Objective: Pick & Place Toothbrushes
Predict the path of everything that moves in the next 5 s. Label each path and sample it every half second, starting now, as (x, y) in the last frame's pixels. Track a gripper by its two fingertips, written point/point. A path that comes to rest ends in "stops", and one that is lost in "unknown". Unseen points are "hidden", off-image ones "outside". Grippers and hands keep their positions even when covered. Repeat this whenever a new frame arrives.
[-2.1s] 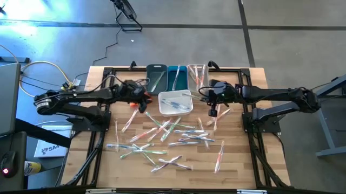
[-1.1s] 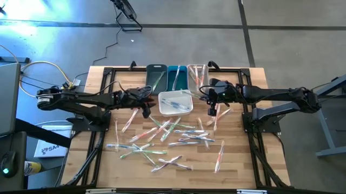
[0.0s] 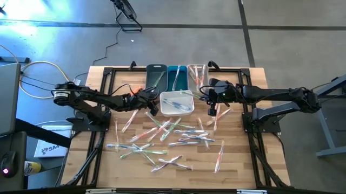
wrapped green toothbrush: (193, 95) (193, 95) (192, 95) (189, 94) (186, 93) (182, 93) (177, 93) (175, 92) stops
robot's left gripper: (158, 98)/(160, 101) (157, 96)/(159, 100) (154, 90)/(156, 93) (155, 85)/(157, 89) (156, 86)/(158, 91) (160, 83)/(161, 87) (166, 86)/(166, 90) (171, 89)/(171, 93) (172, 91)/(171, 95) (176, 90)/(176, 94) (176, 91)/(176, 93)
robot's right gripper: (199, 99)/(199, 99) (199, 99)/(199, 98) (199, 98)/(199, 98) (194, 96)/(194, 96) (188, 97)/(188, 97) (187, 96)/(187, 95) (181, 97)/(181, 97) stops

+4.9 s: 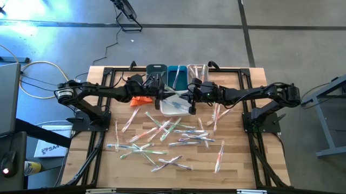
wrapped green toothbrush: (175, 92) (174, 90) (173, 88) (170, 84) (162, 68) (151, 59) (147, 59) (150, 65) (152, 71) (154, 76) (155, 76)
robot's left gripper: (176, 91)/(176, 93) (176, 91)/(176, 92) (176, 92)/(176, 93) (172, 81)/(172, 81) (160, 64)/(161, 64) (151, 56)/(151, 57) (148, 59)/(149, 59) (156, 69)/(156, 70) (155, 72)/(156, 72) (153, 71)/(155, 72) (154, 68)/(157, 70)
robot's right gripper: (180, 96)/(180, 96) (180, 97)/(180, 96) (179, 100)/(180, 95) (187, 102)/(188, 96) stops

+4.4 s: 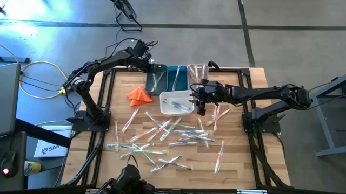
robot's left gripper: (154, 71)/(155, 72) (153, 70)/(157, 71) (159, 70)/(160, 72) (164, 76)/(164, 76) (170, 79)/(171, 79) (176, 84)/(176, 84) (178, 88)/(178, 88) (164, 88)/(164, 88) (146, 93)/(146, 93) (137, 98)/(137, 98) (139, 95)/(139, 95)

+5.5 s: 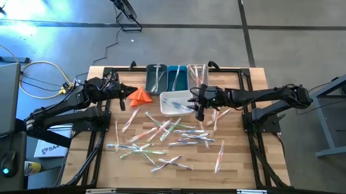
wrapped blue toothbrush: (198, 137) (198, 137) (198, 137) (198, 137) (198, 137) (198, 137) (198, 135) (197, 133) (195, 132) (192, 128) (188, 117)
robot's right gripper: (187, 106)/(188, 102) (196, 118)/(197, 114) (205, 126)/(206, 122) (206, 136)/(207, 131) (208, 142)/(209, 138) (207, 141)/(208, 137) (208, 139)/(208, 138) (207, 138)/(207, 138) (207, 132)/(207, 132) (205, 132)/(205, 132) (199, 121)/(199, 121)

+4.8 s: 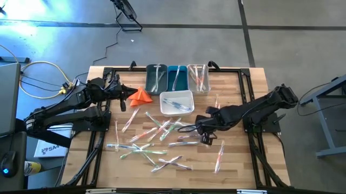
wrapped blue toothbrush: (190, 126) (185, 104) (179, 81) (172, 65) (173, 68) (173, 83) (174, 103) stops
robot's right gripper: (203, 128)/(203, 128) (194, 107)/(194, 107) (185, 83)/(185, 83) (181, 73)/(181, 73) (181, 75)/(181, 75) (179, 92)/(179, 92) (186, 104)/(186, 104) stops

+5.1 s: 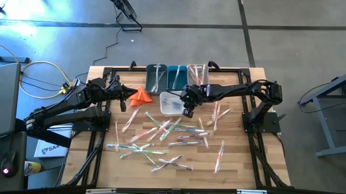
robot's right gripper: (184, 106)/(185, 103) (183, 105)/(184, 102) (183, 105)/(184, 102) (179, 104)/(181, 101) (183, 102)/(184, 98) (190, 101)/(192, 98) (197, 98)/(198, 94) (199, 94)/(201, 91) (204, 92)/(207, 91) (210, 90)/(213, 91) (207, 88)/(210, 87)

